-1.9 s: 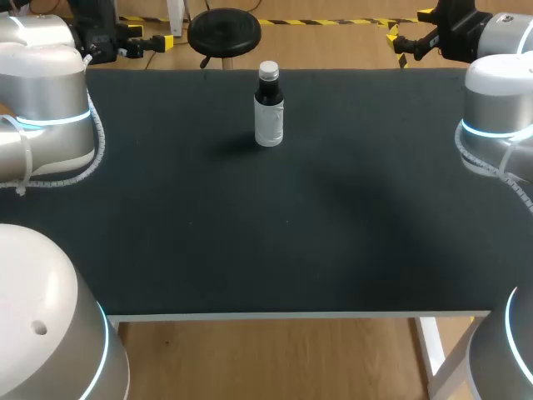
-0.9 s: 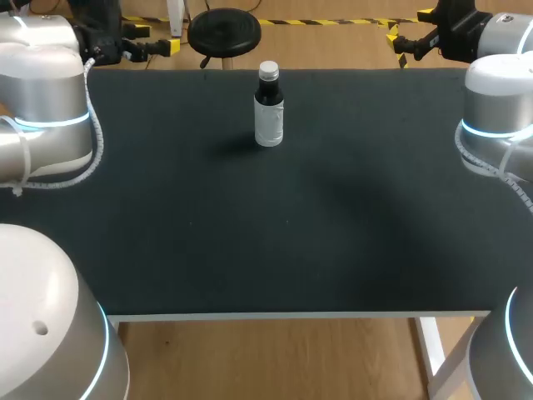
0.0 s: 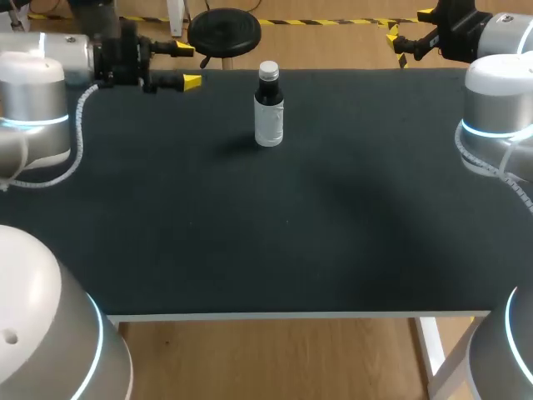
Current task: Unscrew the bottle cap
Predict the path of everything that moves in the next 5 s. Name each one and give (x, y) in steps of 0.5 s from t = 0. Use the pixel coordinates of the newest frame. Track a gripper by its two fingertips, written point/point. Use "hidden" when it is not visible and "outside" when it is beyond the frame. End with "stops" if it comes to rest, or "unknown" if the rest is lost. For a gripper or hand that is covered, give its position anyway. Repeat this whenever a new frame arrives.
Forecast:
robot's left gripper: (196, 51)/(201, 76) (214, 56)/(216, 80) (231, 60)/(230, 84) (244, 65)/(243, 88) (256, 66)/(253, 90) (264, 67)/(260, 90) (272, 67)/(267, 91) (276, 68)/(271, 92) (281, 69)/(275, 93) (281, 72)/(276, 92) (279, 76)/(276, 87)

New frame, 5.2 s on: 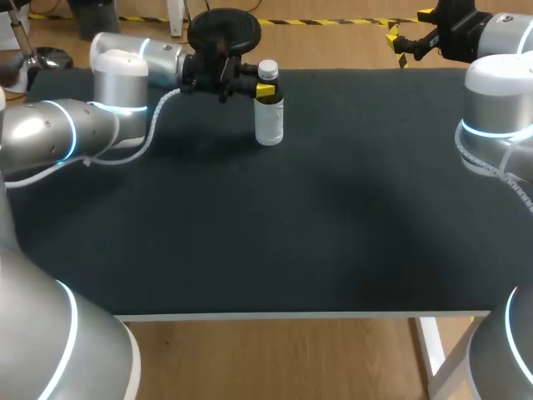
robot's right gripper: (387, 37)/(414, 16) (387, 37)/(414, 16) (387, 37)/(414, 16) (381, 40)/(407, 18) (358, 51)/(371, 27) (341, 63)/(344, 40) (341, 60)/(342, 37) (320, 59)/(322, 36) (295, 66)/(298, 44) (274, 74)/(278, 52) (266, 75)/(269, 53)

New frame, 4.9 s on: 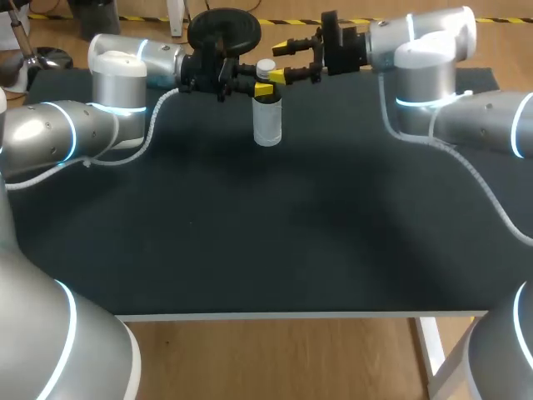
white bottle cap: (266, 68) (266, 68) (266, 68) (266, 68) (266, 68) (265, 68) (264, 68) (264, 68) (269, 65) (287, 63) (309, 61)
robot's right gripper: (266, 74)/(269, 53) (262, 74)/(265, 52) (256, 73)/(263, 50) (252, 75)/(264, 52) (249, 76)/(265, 55) (248, 77)/(264, 57) (254, 70)/(261, 61) (257, 71)/(262, 61) (265, 69)/(265, 59) (262, 68)/(257, 58) (275, 47)/(269, 36)

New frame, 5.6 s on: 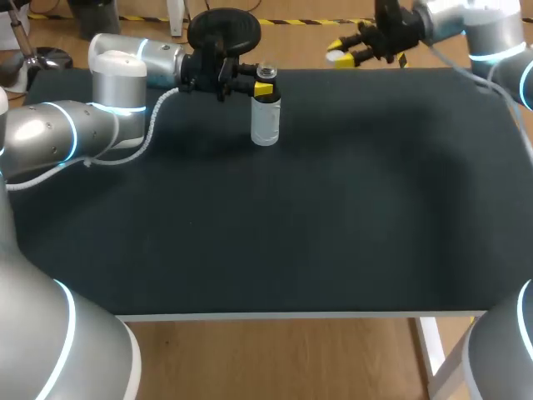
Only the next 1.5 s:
white bottle cap: (336, 58) (345, 93) (336, 128) (321, 160)
robot's right gripper: (333, 64)/(327, 55) (341, 100)/(337, 93) (344, 116)/(341, 108) (344, 113)/(341, 100)

